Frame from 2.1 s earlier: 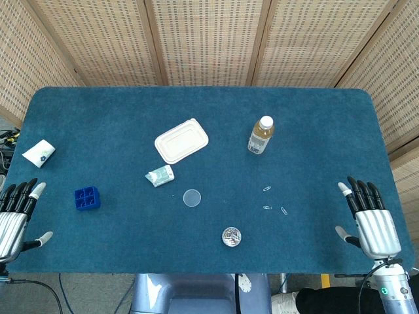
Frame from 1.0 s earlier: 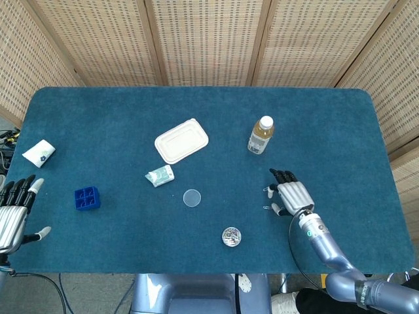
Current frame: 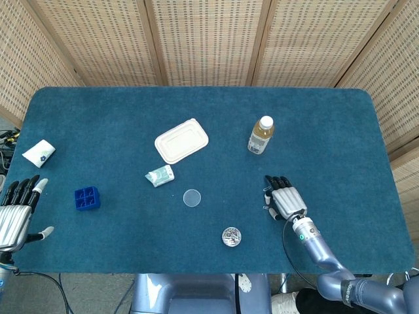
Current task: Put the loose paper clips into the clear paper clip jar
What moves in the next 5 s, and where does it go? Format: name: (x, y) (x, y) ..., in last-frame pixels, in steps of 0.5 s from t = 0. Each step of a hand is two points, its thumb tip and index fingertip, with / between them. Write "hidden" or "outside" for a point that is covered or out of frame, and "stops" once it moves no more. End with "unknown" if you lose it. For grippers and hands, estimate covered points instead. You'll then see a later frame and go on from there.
silver paper clip: (268, 207) (267, 207) (265, 208) (260, 210) (249, 217) (234, 230) hidden hidden hidden hidden hidden
right robot hand: (270, 209)/(268, 203) (269, 209)/(267, 204) (267, 209)/(265, 207) (262, 210)/(260, 209) (251, 217)/(249, 215) (236, 231)/(234, 229) (232, 238)/(229, 235) (236, 238)/(232, 234) (239, 230)/(232, 222) (265, 210)/(260, 204) (282, 204)/(280, 203)

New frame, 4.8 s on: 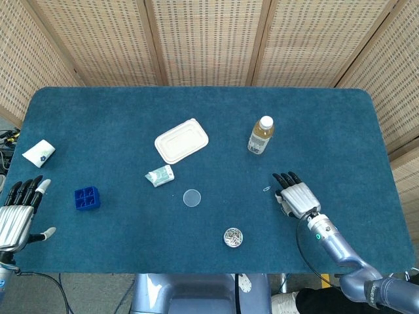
silver paper clip: (284, 211) hidden hidden (284, 211) (283, 212) (279, 217) (278, 218) (278, 218) (278, 218) hidden (278, 218)
right robot hand: (283, 203)/(280, 202) (282, 205)/(280, 206) (278, 210)/(277, 211) (282, 204)/(280, 204) (282, 206)/(281, 206) (279, 210)/(276, 207) (280, 218)/(277, 213) (279, 219)/(276, 213) stops

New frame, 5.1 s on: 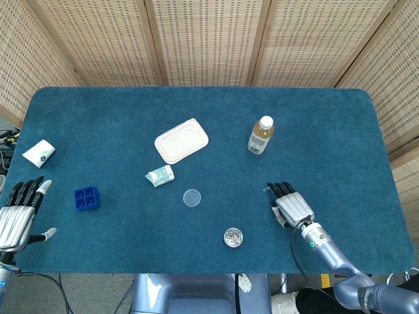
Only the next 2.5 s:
silver paper clip: (278, 218) (259, 223) (240, 234) hidden hidden hidden
right robot hand: (278, 218)/(278, 216) (261, 223)/(259, 221) (241, 235)/(239, 232) (236, 239)/(233, 236) (234, 241)/(230, 237) (241, 231)/(237, 225)

